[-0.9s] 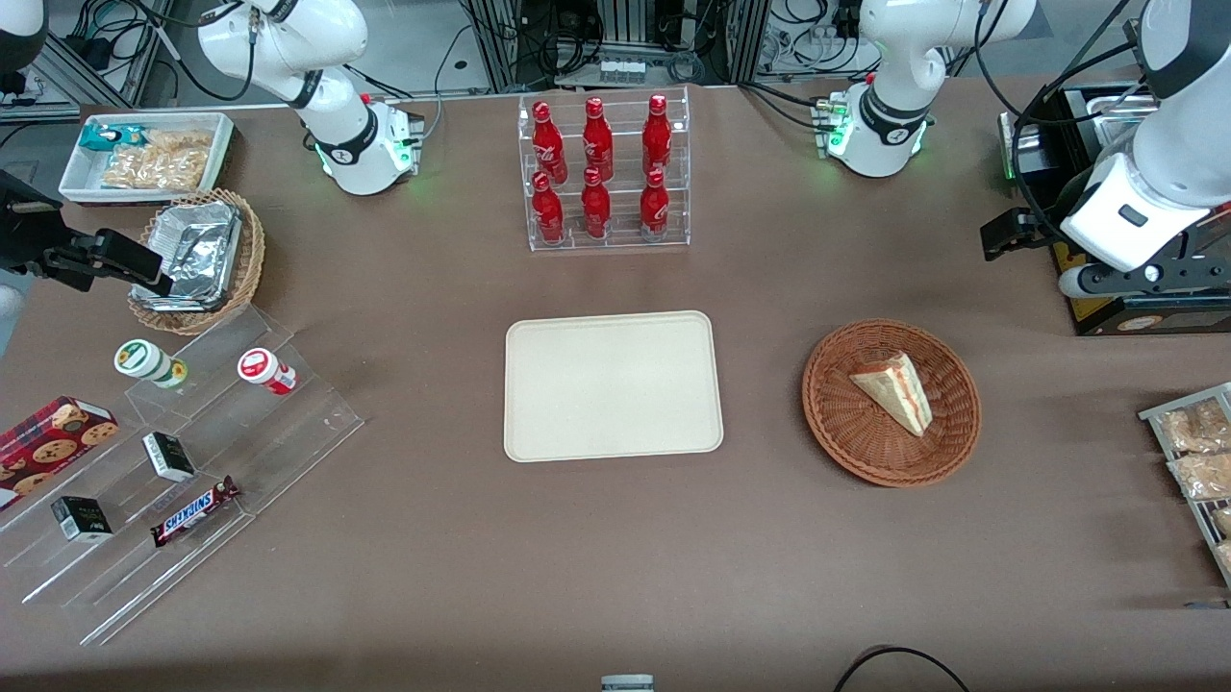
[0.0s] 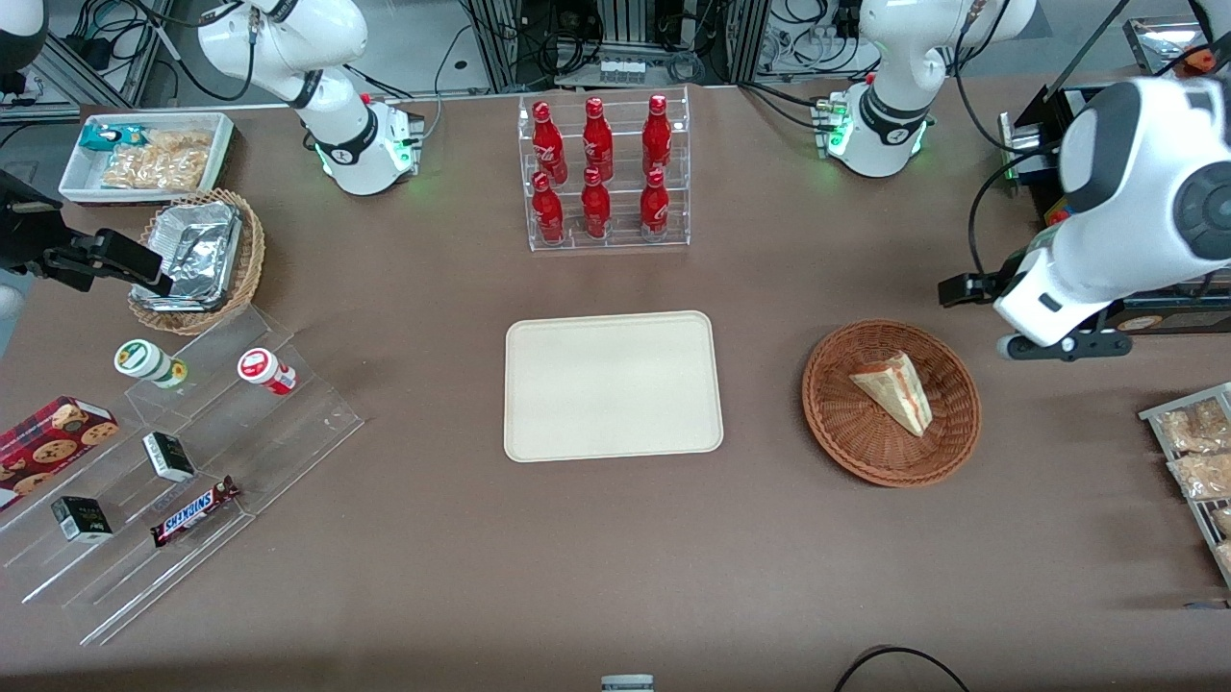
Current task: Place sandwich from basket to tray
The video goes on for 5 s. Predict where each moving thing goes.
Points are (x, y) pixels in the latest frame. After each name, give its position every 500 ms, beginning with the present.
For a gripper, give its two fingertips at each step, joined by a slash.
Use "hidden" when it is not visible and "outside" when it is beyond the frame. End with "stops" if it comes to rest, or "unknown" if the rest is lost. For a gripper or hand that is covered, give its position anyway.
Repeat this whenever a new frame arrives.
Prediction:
triangular sandwich: (894, 392) (894, 392) (894, 392) (894, 392) (895, 393) (896, 394) (853, 393) (798, 391) (742, 389) (675, 390) (634, 390)
gripper: (948, 301)/(1016, 297) (912, 341)/(972, 338) (900, 369)/(947, 345) (895, 391)/(923, 351) (887, 392)/(912, 351) (886, 390)/(902, 361) (903, 362)/(909, 355) (833, 346)/(841, 342) (749, 344)/(757, 341) (669, 352)/(677, 350) (630, 356)/(637, 354)

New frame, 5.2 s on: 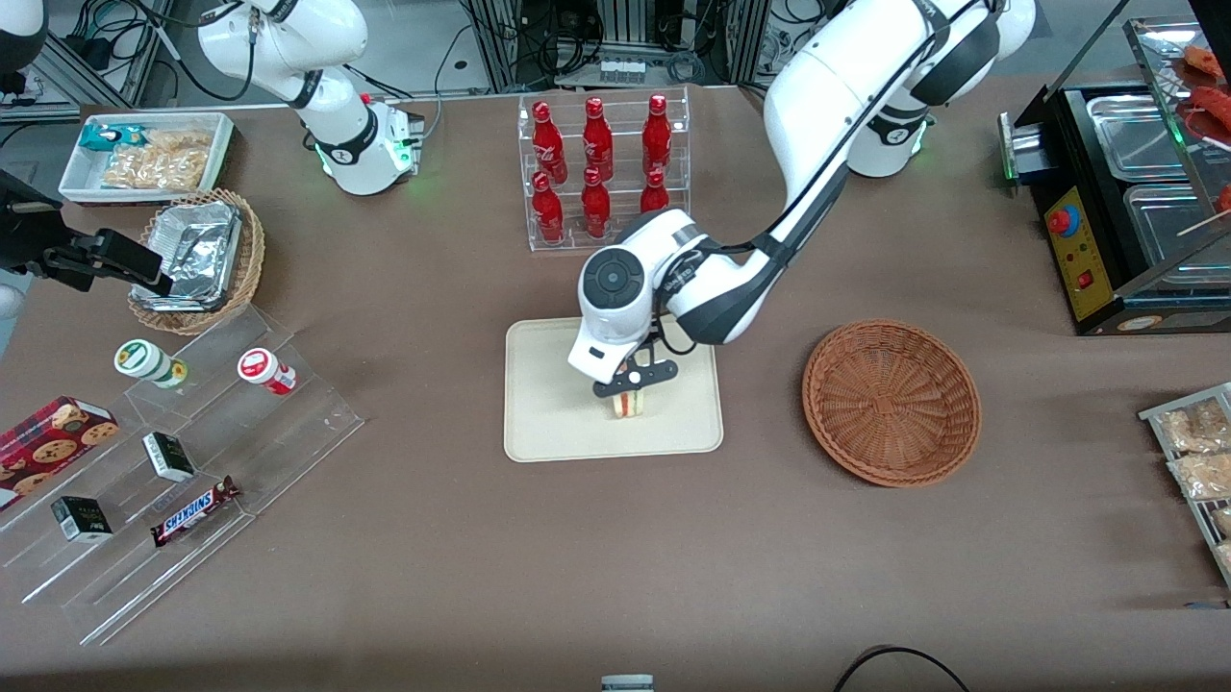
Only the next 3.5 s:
gripper: (620, 355)/(628, 353) (611, 361)/(618, 359) (604, 368)/(618, 364) (593, 374)/(643, 360) (691, 372)/(749, 350) (787, 363)/(849, 347) (869, 303)/(937, 297) (972, 268)/(1048, 266)

